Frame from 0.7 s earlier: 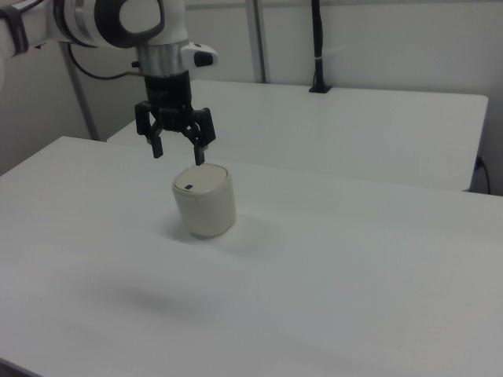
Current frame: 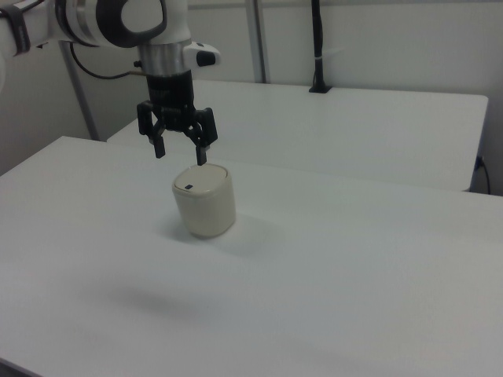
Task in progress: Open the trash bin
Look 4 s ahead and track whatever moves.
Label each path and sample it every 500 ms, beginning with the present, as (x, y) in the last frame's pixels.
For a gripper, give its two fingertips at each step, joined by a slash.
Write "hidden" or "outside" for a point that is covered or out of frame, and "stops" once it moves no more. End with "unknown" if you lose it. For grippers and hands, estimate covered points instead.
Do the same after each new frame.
gripper: (202, 163)/(164, 156) (199, 160)/(187, 158) (207, 164)/(203, 163) (203, 174)/(202, 174) (200, 180)/(198, 180) (197, 180)/(196, 180) (196, 180)/(195, 180) (193, 169)/(178, 166) (196, 156)/(158, 150)

